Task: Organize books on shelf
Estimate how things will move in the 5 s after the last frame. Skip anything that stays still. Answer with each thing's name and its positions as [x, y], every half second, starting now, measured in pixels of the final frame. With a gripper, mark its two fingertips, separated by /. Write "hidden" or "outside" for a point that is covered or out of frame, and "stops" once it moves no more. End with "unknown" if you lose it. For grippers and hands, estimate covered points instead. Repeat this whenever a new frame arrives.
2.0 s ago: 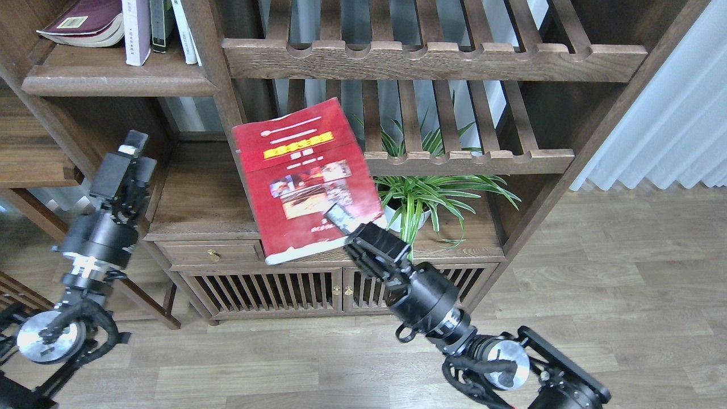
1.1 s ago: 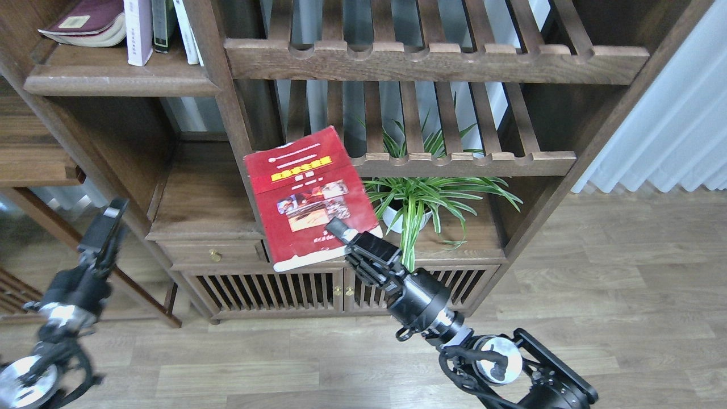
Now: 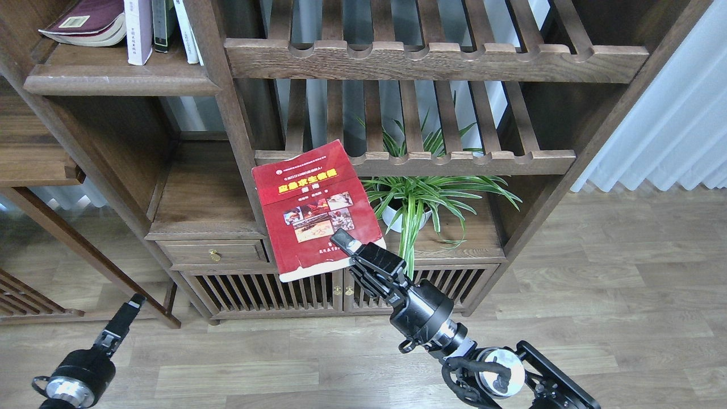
red paperback book: [317, 210] [317, 214] [315, 222] [308, 241] [307, 271] [315, 284] [284, 275] [156, 195] [40, 30] hidden hidden
robot's left gripper: [115, 295]/[158, 319] [198, 227]/[238, 252] [211, 239]/[249, 269] [249, 240]/[284, 279] [296, 270]/[324, 308] [316, 278]/[319, 281] [275, 289]/[278, 292] [111, 167]/[115, 171] outside outside outside
robot's right gripper: [333, 231]/[333, 232] [332, 234]/[331, 235] [333, 239]/[332, 240] [321, 265]/[320, 266] [313, 286]/[313, 287] [314, 293]/[313, 294] [341, 274]/[320, 299] [348, 276]/[319, 316] stops

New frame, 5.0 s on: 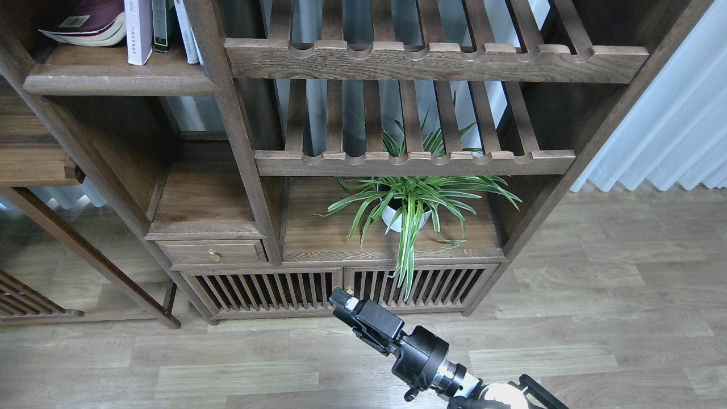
red paperback book: hidden hidden hidden [110, 8] [110, 14] [108, 16] [92, 16] [107, 15] hidden hidden [108, 5]
pale lavender book: [137, 25] [139, 25] [144, 25] [146, 25] [144, 25] [144, 25] [144, 25] [153, 25] stops
robot's left gripper: outside outside outside outside outside outside outside/[105, 38] outside outside outside outside

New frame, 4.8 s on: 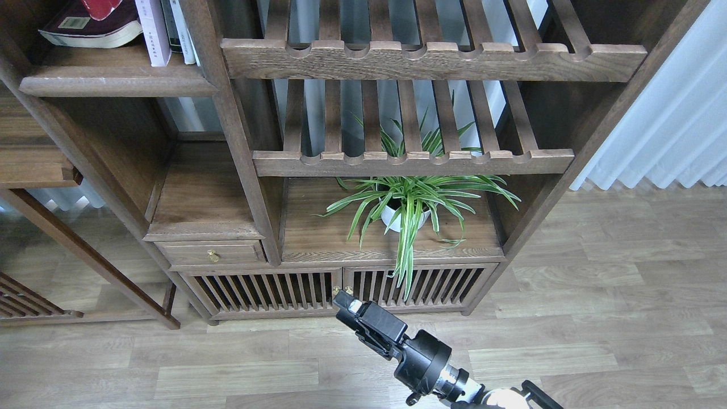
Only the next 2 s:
red paperback book: [100, 2] [119, 9] [130, 14] [130, 17] [125, 19]
robot's left gripper: outside outside outside outside [142, 121]/[179, 173]
robot's right gripper: [352, 280]/[322, 320] [353, 283]/[323, 322] [354, 284]/[324, 323] [360, 266]/[329, 304] [380, 212]/[342, 249]

